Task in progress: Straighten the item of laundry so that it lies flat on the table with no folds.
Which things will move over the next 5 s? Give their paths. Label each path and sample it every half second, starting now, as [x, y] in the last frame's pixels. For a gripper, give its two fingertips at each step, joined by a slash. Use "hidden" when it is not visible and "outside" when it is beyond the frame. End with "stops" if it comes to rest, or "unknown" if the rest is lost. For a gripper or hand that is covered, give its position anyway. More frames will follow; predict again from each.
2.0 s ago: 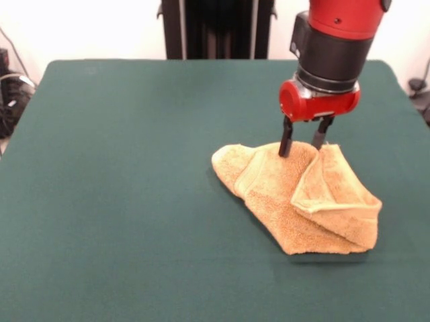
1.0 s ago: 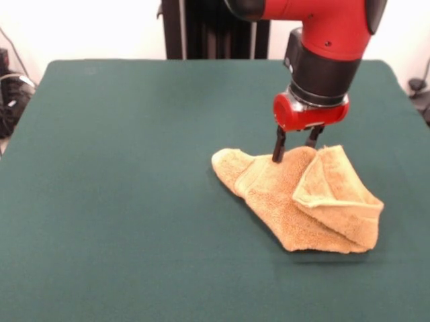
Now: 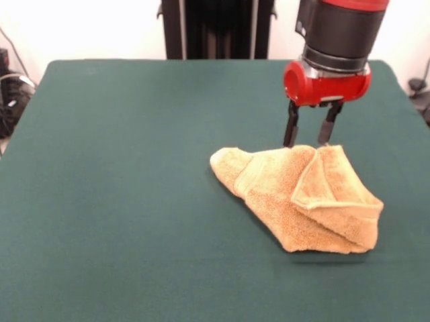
gripper: [320, 142]/[295, 145] [323, 153]/[298, 156] [321, 165]/[297, 169] [318, 168]/[296, 172] [303, 170]/[303, 170] [304, 166]/[304, 166] [306, 164]/[306, 164] [307, 175]/[307, 175] [309, 184]/[309, 184] [314, 191]/[314, 191] [312, 202]/[312, 202]

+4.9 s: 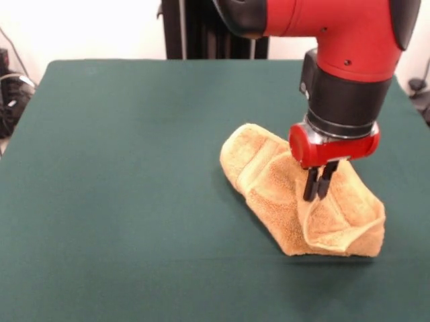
orange towel: [304, 193] [303, 197] [305, 200] [308, 207] [306, 210] [305, 213] [305, 214] [316, 215] [318, 217] [322, 216] [322, 211]
gripper: [316, 198]/[316, 198] [300, 212]/[300, 212] [294, 220]/[294, 220] [285, 235]/[285, 235] [287, 248]/[287, 248] [282, 255]/[282, 255] [282, 255]/[282, 255] [293, 257]/[293, 257] [298, 263]/[298, 263] [325, 251]/[325, 251] [344, 238]/[344, 238]

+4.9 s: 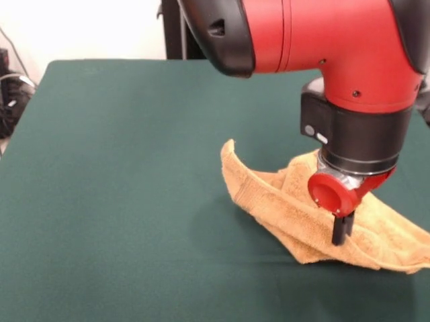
orange towel: [322, 211] [321, 211] [319, 213] [321, 218] [323, 220] stops
gripper: [343, 240]/[343, 240] [338, 236]/[338, 236] [326, 241]/[326, 241] [319, 249]/[319, 249] [325, 237]/[304, 254] [326, 237]/[305, 254] [341, 208]/[318, 224] [325, 198]/[299, 214] [291, 200]/[262, 215] [289, 197]/[261, 212] [287, 195]/[259, 209]

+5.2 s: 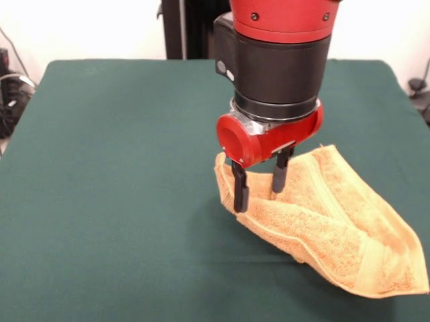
gripper: [272, 190]/[245, 204] [244, 178]/[217, 190] [225, 180]/[196, 190] [222, 188]/[193, 198] [225, 186]/[197, 195] [235, 178]/[208, 188] [240, 176]/[214, 186] [240, 177]/[215, 187] [242, 186]/[218, 197] [244, 193]/[221, 204] [233, 199]/[233, 199]

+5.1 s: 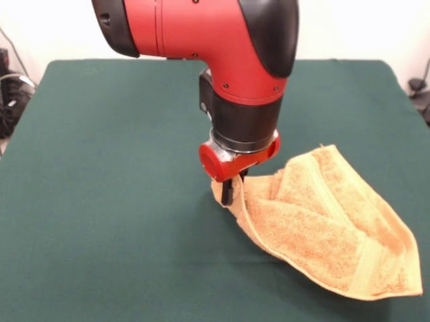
orange towel: [322, 223] [322, 224] [318, 225] [303, 227] [294, 229] [296, 229] [299, 230] [300, 230] stops
gripper: [233, 199]/[233, 199] [232, 200]/[232, 200] [214, 222]/[214, 222] [197, 239]/[197, 239] [189, 248]/[189, 248] [202, 259]/[202, 259] [209, 267]/[209, 267] [213, 270]/[213, 270] [220, 263]/[220, 263] [240, 247]/[219, 258] [242, 244]/[216, 257]

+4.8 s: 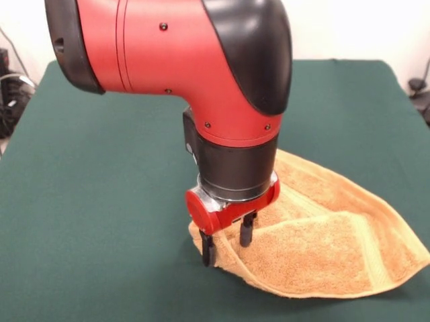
gripper: [242, 245]/[216, 259] [245, 238]/[218, 252] [253, 194]/[227, 207] [260, 165]/[232, 177] [259, 157]/[232, 168] [264, 157]/[238, 166] [282, 149]/[254, 152] [263, 134]/[233, 132] [247, 128]/[216, 125] [259, 136]/[228, 130] [271, 146]/[241, 139]

